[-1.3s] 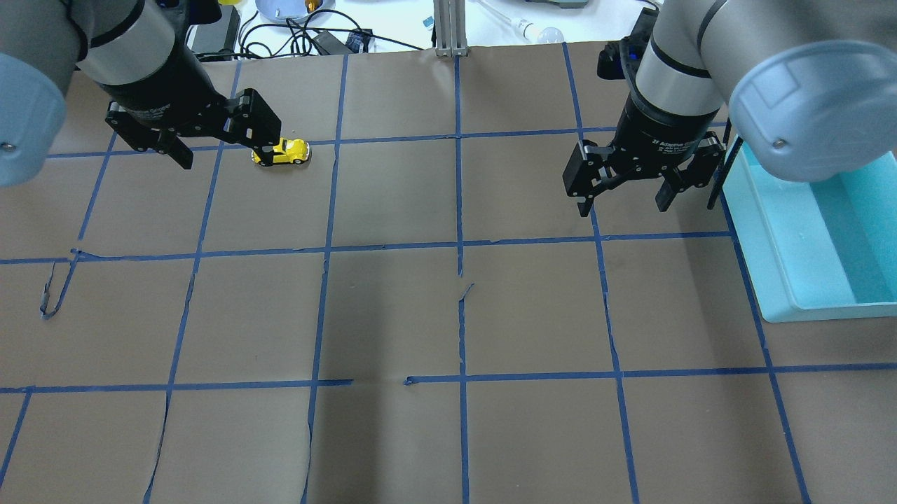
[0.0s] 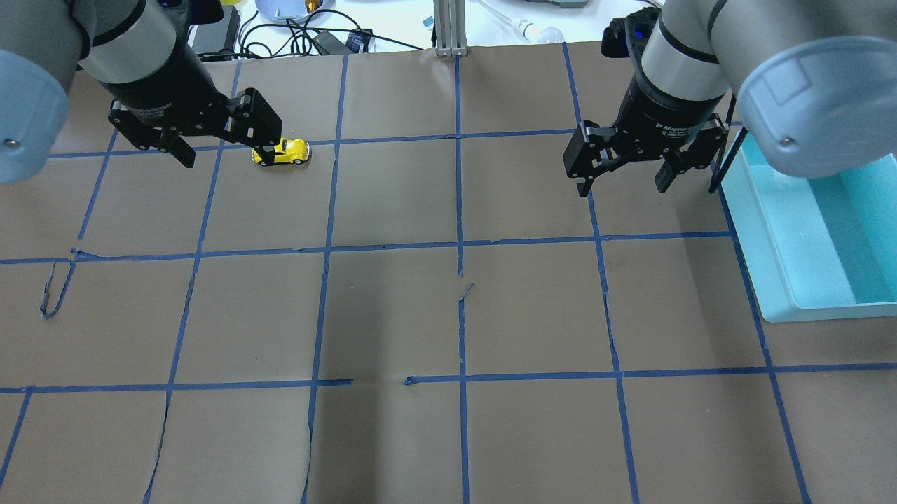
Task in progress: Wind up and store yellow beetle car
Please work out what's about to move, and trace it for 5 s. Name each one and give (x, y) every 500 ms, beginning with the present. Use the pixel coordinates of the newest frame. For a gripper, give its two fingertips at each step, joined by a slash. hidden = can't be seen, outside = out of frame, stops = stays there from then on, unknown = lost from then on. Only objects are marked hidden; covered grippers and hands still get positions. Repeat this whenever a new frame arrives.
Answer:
robot's left gripper: (197, 162)/(268, 159) (197, 159)/(269, 156) (199, 159)/(270, 156) (200, 160)/(271, 157) (216, 148)/(282, 150) (251, 126)/(304, 140) (256, 111)/(294, 134) (262, 97)/(278, 132) (278, 115)/(273, 152) stops
robot's right gripper: (584, 191)/(655, 186) (592, 184)/(663, 181) (605, 182)/(676, 178) (605, 185)/(676, 181) (605, 185)/(676, 181) stops

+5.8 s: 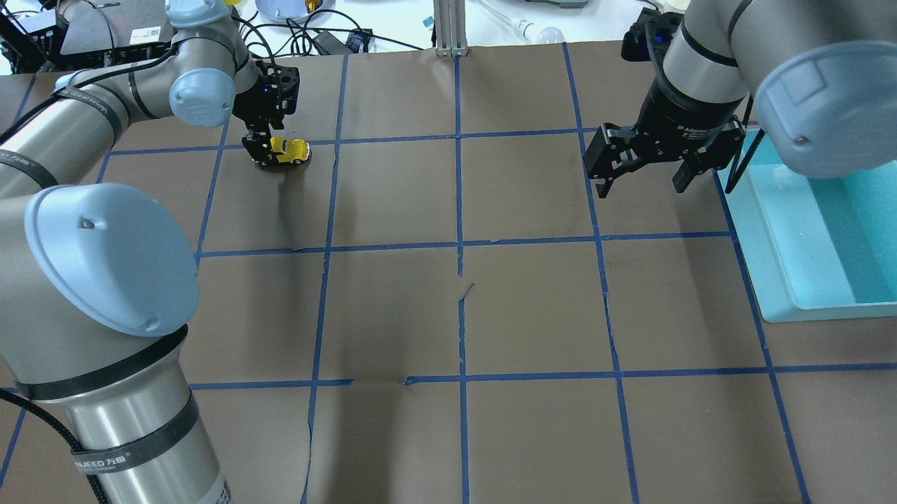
yellow toy beetle car: (280, 151) (280, 151) (280, 151) (279, 151) (271, 152) (262, 154) (252, 154) (243, 154) (235, 155) stops
robot's left gripper: (279, 129)/(274, 161) (279, 131)/(275, 159) (279, 136)/(275, 157) (279, 140)/(277, 155) (276, 140)/(274, 155) (263, 142)/(260, 156) (251, 143)/(248, 157) (242, 144)/(238, 158) (234, 144)/(230, 158) stops

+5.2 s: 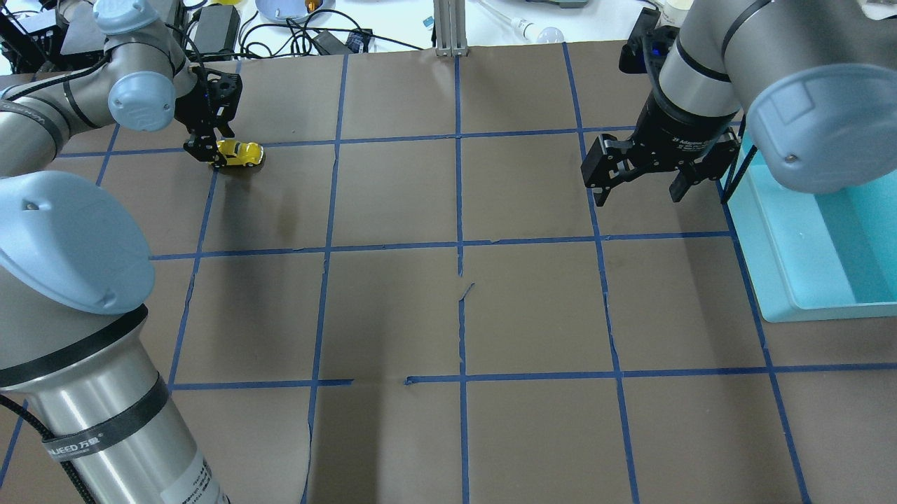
yellow toy beetle car: (235, 155) (306, 153) (401, 153) (504, 152) (556, 151) (562, 151) stops
robot's left gripper: (230, 142)/(225, 160) (229, 131)/(221, 161) (228, 130)/(221, 161) (228, 130)/(220, 160) (232, 124)/(229, 155) (230, 109)/(241, 141) (235, 117)/(277, 149) (220, 156)/(280, 176) (209, 169)/(277, 175) stops
robot's right gripper: (600, 200)/(670, 196) (600, 200)/(669, 196) (601, 199)/(670, 195) (598, 195)/(667, 191) (598, 191)/(667, 188) (598, 185)/(666, 180) (587, 163)/(640, 140) (573, 150)/(607, 113) (567, 144)/(588, 103) (557, 152)/(574, 114) (556, 162)/(572, 126)

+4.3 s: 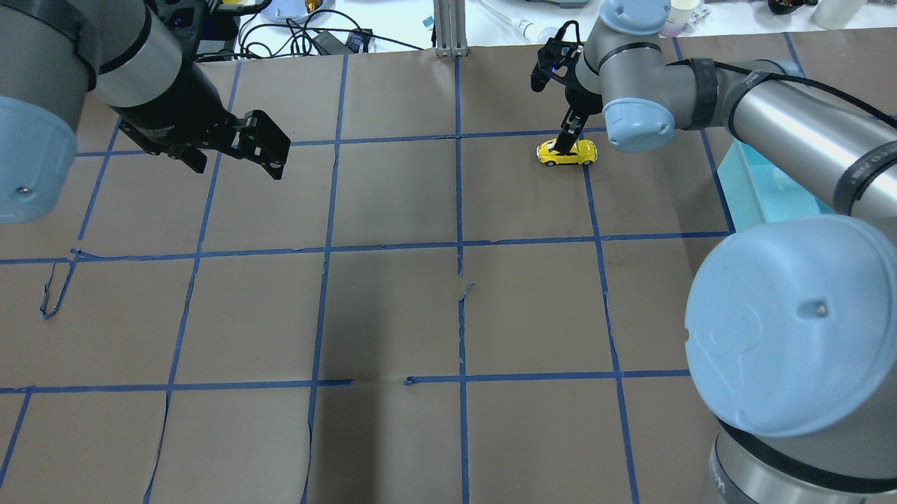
yellow toy beetle car: (566, 151) (567, 152) (568, 153) (571, 151) (616, 129) (733, 117) (818, 142) (813, 190) (804, 224) (800, 234) (800, 234)
robot's right gripper: (560, 148)/(577, 109) (556, 158)/(572, 122) (556, 165)/(570, 135) (560, 159)/(569, 141) (595, 134)/(605, 115) (727, 127)/(730, 106) (828, 157)/(820, 134) (828, 207)/(818, 185) (810, 231)/(801, 208) (837, 207)/(826, 167) (848, 190)/(860, 148)

